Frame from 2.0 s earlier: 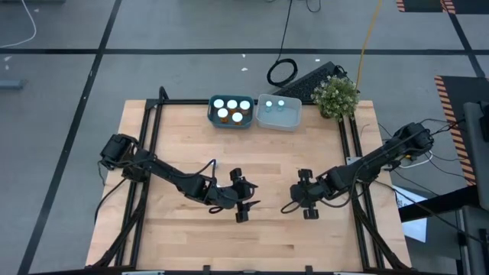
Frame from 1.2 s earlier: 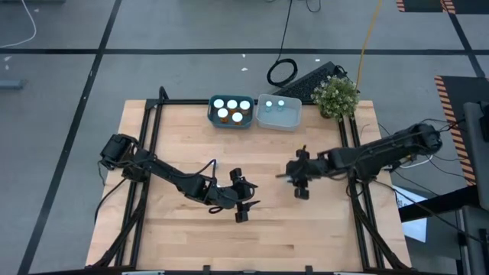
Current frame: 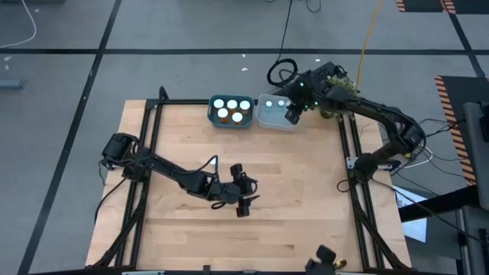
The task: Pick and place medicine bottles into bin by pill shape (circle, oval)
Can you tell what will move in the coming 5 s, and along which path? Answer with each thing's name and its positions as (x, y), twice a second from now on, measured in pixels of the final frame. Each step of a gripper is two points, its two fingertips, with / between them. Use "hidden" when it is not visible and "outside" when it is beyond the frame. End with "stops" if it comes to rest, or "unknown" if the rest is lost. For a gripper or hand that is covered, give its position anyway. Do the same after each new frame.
robot's left gripper: (258, 182)/(260, 195) (258, 177)/(261, 191) (259, 172)/(261, 186) (260, 171)/(262, 184) (255, 170)/(257, 183) (244, 166)/(246, 179) (236, 168)/(237, 181) (221, 165)/(223, 178) (207, 161)/(211, 173) stops
robot's right gripper: (286, 107)/(289, 103) (288, 108)/(290, 104) (289, 108)/(292, 104) (289, 111)/(293, 105) (289, 112)/(294, 105) (291, 138)/(295, 129) (291, 155)/(293, 145) (291, 160)/(293, 150) (290, 161)/(291, 150) (285, 160)/(286, 149) (283, 160)/(284, 148)

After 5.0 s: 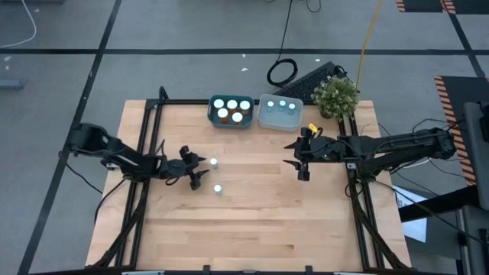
small blue bottle with white cap: (214, 163) (214, 163) (214, 164) (216, 164) (224, 163) (230, 163) (232, 163) (233, 162) (243, 152) (270, 124) (287, 112)
small blue bottle with white cap: (218, 189) (218, 189) (218, 189) (218, 190) (221, 191) (231, 194) stops
robot's left gripper: (206, 160)/(210, 171) (212, 161)/(215, 172) (217, 164)/(219, 170) (219, 163)/(220, 167) (228, 164)/(229, 168) (234, 164)/(234, 168) (234, 163)/(235, 168) (235, 163)/(235, 168) (232, 157)/(235, 169) (232, 162)/(234, 176) (233, 163)/(235, 177)
robot's right gripper: (283, 160)/(284, 148) (283, 160)/(284, 148) (283, 160)/(285, 148) (259, 157)/(262, 146) (234, 163)/(237, 152) (231, 166)/(233, 155) (230, 167)/(232, 156) (230, 164)/(231, 159) (238, 157)/(239, 151) (268, 121)/(271, 116) (284, 112)/(287, 108)

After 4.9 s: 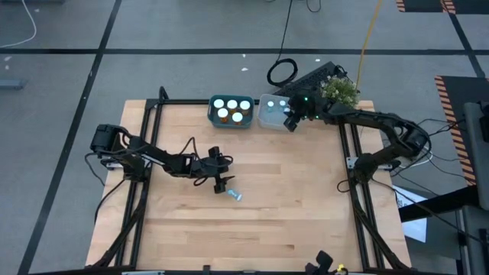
robot's left gripper: (233, 163)/(235, 177) (234, 166)/(235, 180) (234, 172)/(234, 186) (229, 183)/(227, 197) (235, 190)/(233, 204) (232, 190)/(229, 204) (231, 204)/(229, 211) (247, 197)/(245, 203) (247, 195)/(240, 197) stops
robot's right gripper: (284, 112)/(287, 108) (284, 115)/(287, 112) (284, 116)/(288, 111) (282, 114)/(287, 107) (273, 144)/(276, 135) (275, 172)/(277, 162) (278, 179)/(279, 169) (280, 180)/(281, 170) (285, 183)/(286, 172) stops

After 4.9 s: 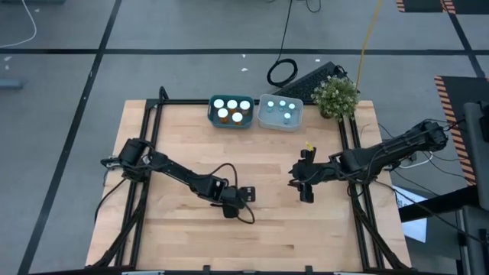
small blue bottle with white cap: hidden hidden hidden hidden hidden hidden (262, 175) (270, 163) (270, 143) (271, 123) (271, 108)
robot's left gripper: (248, 195)/(242, 195) (245, 192)/(241, 194) (243, 183)/(241, 188) (245, 175)/(246, 180) (253, 180)/(253, 185) (255, 180)/(255, 185) (255, 178)/(255, 184) (247, 166)/(250, 180) (246, 161)/(248, 173) stops
robot's right gripper: (288, 184)/(289, 174) (288, 184)/(289, 174) (278, 185)/(278, 175) (265, 181)/(265, 169) (259, 184)/(259, 173) (260, 183)/(259, 175) (260, 183)/(260, 177) (270, 165)/(271, 160) (280, 129)/(282, 124) (274, 112)/(277, 108) (271, 112)/(273, 108)

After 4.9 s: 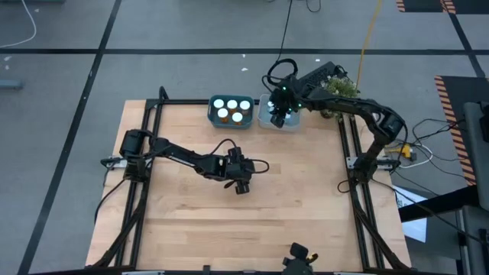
small blue bottle with white cap: (271, 108) hidden hidden (274, 118) stops
robot's left gripper: (248, 163)/(251, 174) (249, 163)/(251, 174) (249, 163)/(251, 174) (249, 162)/(251, 173) (246, 151)/(249, 163) (228, 152)/(228, 155) (209, 160)/(209, 161) (201, 162)/(201, 163) stops
robot's right gripper: (270, 112)/(272, 108) (272, 116)/(274, 112) (272, 117)/(275, 112) (272, 115)/(275, 108) (278, 120)/(280, 113) (291, 135)/(292, 134) (297, 151)/(297, 151) (301, 156)/(301, 156) (306, 157)/(306, 157) (305, 157)/(305, 157) (307, 151)/(307, 151)

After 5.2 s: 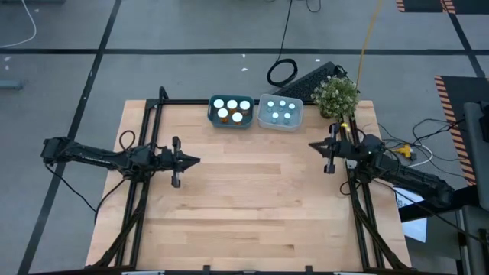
robot's right gripper: (308, 146)/(308, 146) (307, 150)/(307, 150) (306, 156)/(306, 156) stops

